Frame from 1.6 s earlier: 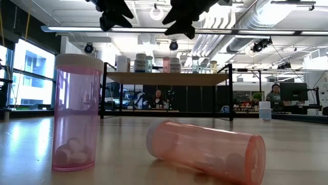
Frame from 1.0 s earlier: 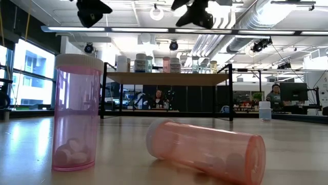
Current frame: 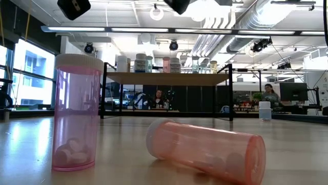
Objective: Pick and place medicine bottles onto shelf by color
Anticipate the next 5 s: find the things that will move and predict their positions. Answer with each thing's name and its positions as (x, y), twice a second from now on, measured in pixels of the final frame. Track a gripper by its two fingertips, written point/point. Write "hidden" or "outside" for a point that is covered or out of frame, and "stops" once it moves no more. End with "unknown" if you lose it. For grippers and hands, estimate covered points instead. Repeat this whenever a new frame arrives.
pink translucent pill bottle: (77, 112) (77, 112) (77, 112) (77, 112) (77, 112) (77, 85) (97, 56) (113, 42) (134, 46) (156, 32) (180, 38)
robot's left gripper: outside outside outside outside outside (96, 3)/outside (111, 5)/outside (118, 9)/(118, 2) (118, 23)/(121, 18) (115, 29)/(119, 26) (115, 29)/(119, 26)
robot's right gripper: outside outside/(104, 13) (84, 15)/(84, 48) (66, 58)/(73, 79) (68, 63)/(72, 76) (65, 28)/(73, 50) (93, 27)/(98, 39) (108, 18)/(112, 26) (132, 34)/(134, 38) (153, 22)/(154, 26) (179, 29)/(182, 31)

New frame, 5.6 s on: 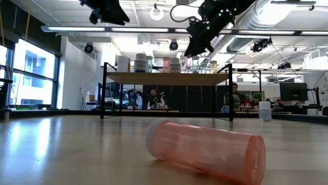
pink translucent pill bottle: (189, 62) (191, 68) (193, 71) stops
robot's left gripper: (125, 24)/(129, 21) (129, 27)/(134, 25) (129, 26)/(134, 24) (129, 26)/(134, 24) (129, 26)/(134, 24) (129, 27)/(134, 25) (129, 27)/(134, 25) (129, 27)/(134, 25) (129, 27)/(134, 25) (133, 25)/(137, 22) (131, 35)/(135, 29)
robot's right gripper: (185, 56)/(187, 57) (186, 64)/(188, 65) (188, 67)/(191, 68) (188, 67)/(190, 68) (188, 66)/(191, 68) (188, 67)/(191, 68) (189, 67)/(192, 69) (189, 67)/(193, 70) (191, 61)/(195, 63) (196, 45)/(200, 49) (199, 40)/(204, 45)

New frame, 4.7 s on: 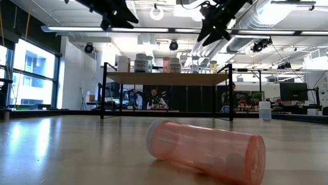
orange translucent pill bottle: (206, 151) (206, 151) (206, 151) (206, 151) (206, 151) (206, 151) (206, 151) (206, 151) (206, 151) (215, 150) (222, 146)
robot's left gripper: (134, 27)/(138, 22) (130, 35)/(134, 29) (119, 30)/(119, 20) (95, 29)/(91, 15) (79, 30)/(73, 17) (81, 31)/(76, 19) (82, 33)/(82, 21) stops
robot's right gripper: (198, 42)/(203, 46) (197, 36)/(202, 42) (196, 20)/(203, 30) (197, 20)/(205, 32) (173, 10)/(188, 37) (168, 23)/(187, 63) (164, 67)/(187, 102) (150, 67)/(176, 104) (156, 121)/(181, 141) (178, 147)/(202, 157) (200, 159)/(215, 165)

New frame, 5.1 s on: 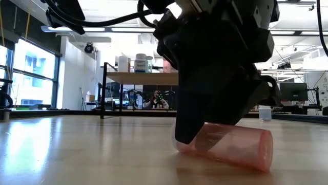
orange translucent pill bottle: (222, 144) (202, 105) (173, 61) hidden hidden hidden hidden hidden hidden hidden hidden
robot's left gripper: (83, 33)/(83, 21) (80, 32)/(79, 20) (81, 30)/(79, 17) (94, 9)/outside (103, 0)/outside outside outside outside outside outside outside
robot's right gripper: (204, 161)/(218, 166) (200, 131)/(208, 135) (142, 44)/(151, 53) outside outside outside outside outside outside outside outside

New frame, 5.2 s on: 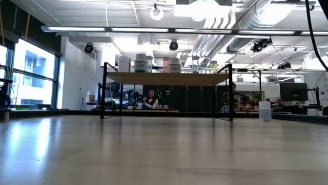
orange translucent pill bottle: hidden hidden (131, 9) (139, 5) (147, 2) (150, 0) (151, 0) (152, 0) (154, 0) (167, 1) (185, 1)
robot's left gripper: outside outside (134, 21)/(135, 18) (145, 22)/(147, 19) (152, 9)/(154, 5) outside outside outside outside (153, 9)/outside (150, 17)/(157, 9)

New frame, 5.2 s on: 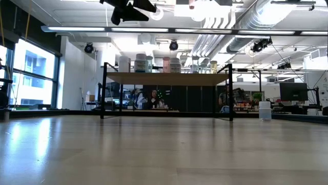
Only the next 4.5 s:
orange translucent pill bottle: (192, 1) (199, 16) (204, 30) (207, 44) (211, 58) (214, 64) (215, 65) stops
robot's left gripper: (149, 19)/(156, 11) (147, 22)/(154, 17) (147, 24)/(154, 18) (148, 23)/(154, 18) (148, 23)/(154, 18) (148, 23)/(154, 18) (148, 23)/(154, 18) (148, 23)/(154, 18) (148, 23)/(154, 18) (148, 27)/(152, 24)
robot's right gripper: outside (197, 10)/(198, 14) (200, 21)/(201, 25) (203, 40)/(205, 44) (207, 54)/(209, 55) (210, 58)/(212, 59) (211, 60)/(213, 61) (211, 57)/(215, 60) (212, 45)/(217, 49) (222, 37)/(230, 40)

